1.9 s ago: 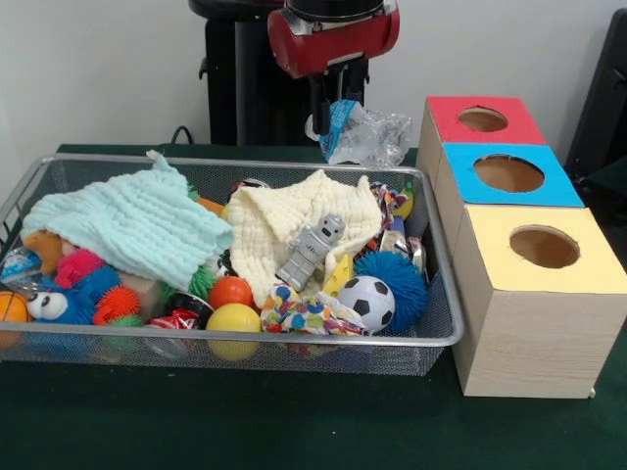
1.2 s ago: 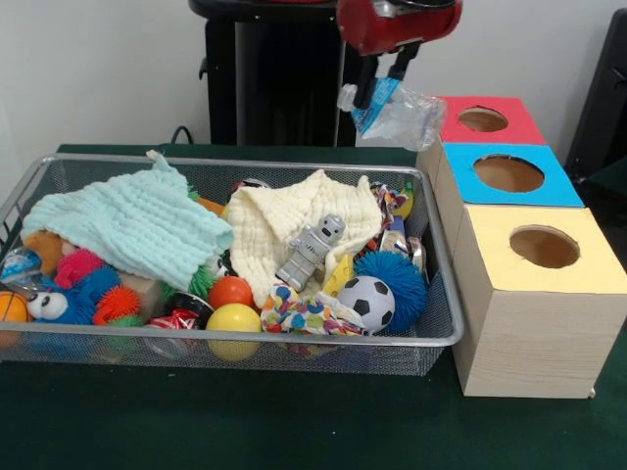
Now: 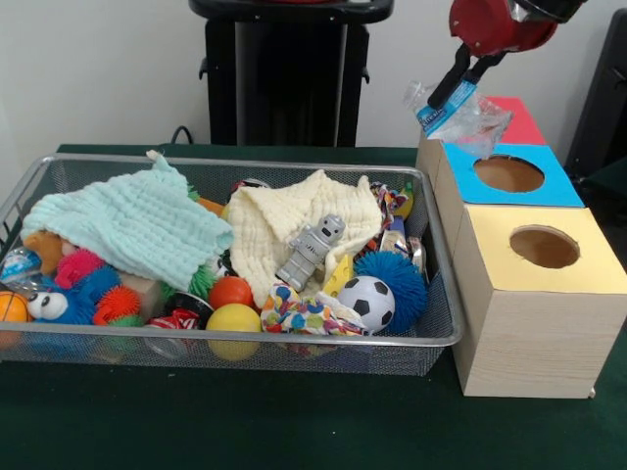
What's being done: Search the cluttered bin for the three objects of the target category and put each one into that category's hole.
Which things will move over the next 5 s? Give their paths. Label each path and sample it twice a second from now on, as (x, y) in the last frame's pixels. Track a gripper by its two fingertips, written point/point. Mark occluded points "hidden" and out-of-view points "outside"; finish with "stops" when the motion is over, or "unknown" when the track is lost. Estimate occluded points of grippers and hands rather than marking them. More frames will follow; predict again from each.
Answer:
crushed clear plastic bottle with blue label: (460, 117) (461, 142) (466, 162) (472, 152) (479, 131) (492, 131) (500, 148) (488, 156) (469, 151) (476, 153) (492, 155)
gripper: (447, 106)/(439, 108) (448, 132)/(441, 135) (453, 155)/(445, 159) (460, 148)/(452, 152) (466, 118)/(458, 122) (479, 113)/(471, 117) (491, 140)/(484, 143) (477, 146)/(469, 149) (458, 140)/(450, 142) (464, 140)/(456, 143) (481, 143)/(472, 147)

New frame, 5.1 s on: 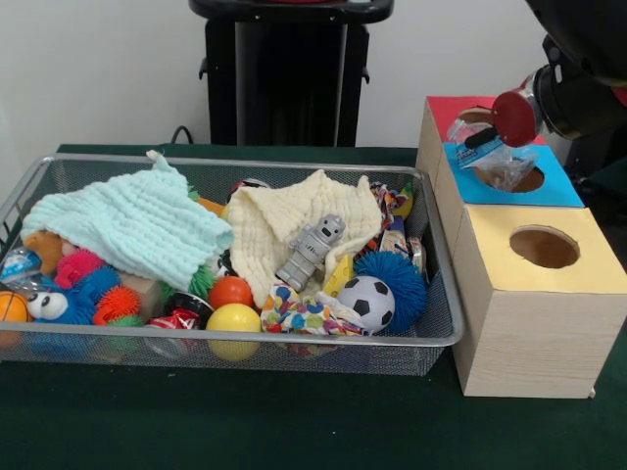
gripper: (481, 143)/(473, 147) (481, 142)/(472, 146) (483, 141)/(460, 148) (483, 140)/(458, 147) (482, 136)/(458, 143) (499, 102)/(474, 108) (505, 92)/(479, 97) (485, 100)/(458, 103) (451, 114)/(416, 113) (343, 93)/(294, 84) (213, 89)/(156, 77)

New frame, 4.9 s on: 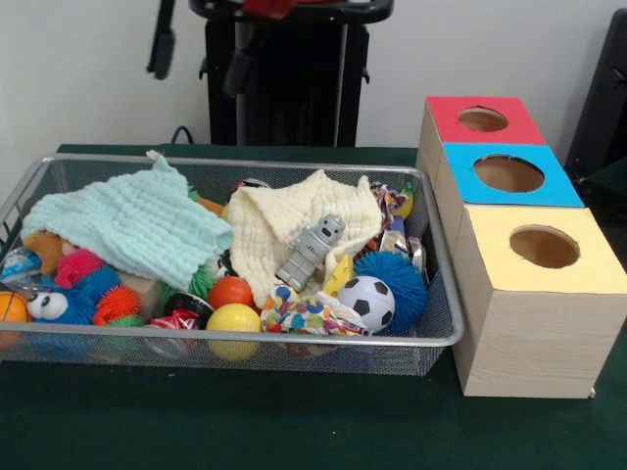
gripper: (219, 88)/(163, 76) (132, 121)/(72, 112) (141, 159)/(83, 157) (144, 188)/(91, 188) (132, 212)/(82, 214) (126, 232)/(77, 238) (115, 255)/(67, 264) (77, 272)/(28, 281) (46, 295)/outside (57, 302)/(11, 314) (60, 298)/(15, 312)

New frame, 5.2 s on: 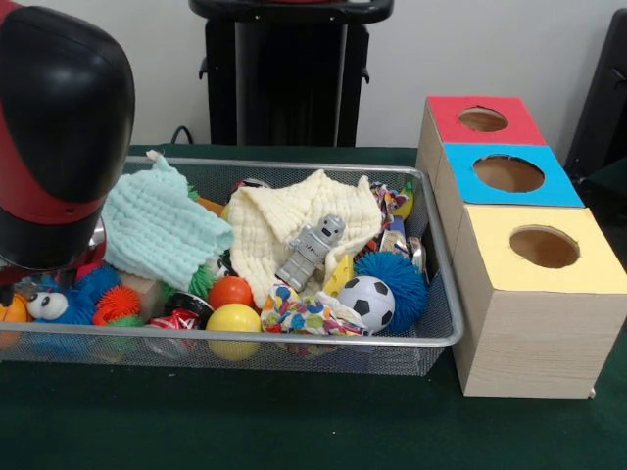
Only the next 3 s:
gripper: (54, 295)/(9, 309) (22, 283)/outside (28, 284)/outside (41, 293)/outside (53, 288)/(13, 302) (56, 261)/(17, 273) (56, 258)/(17, 270)

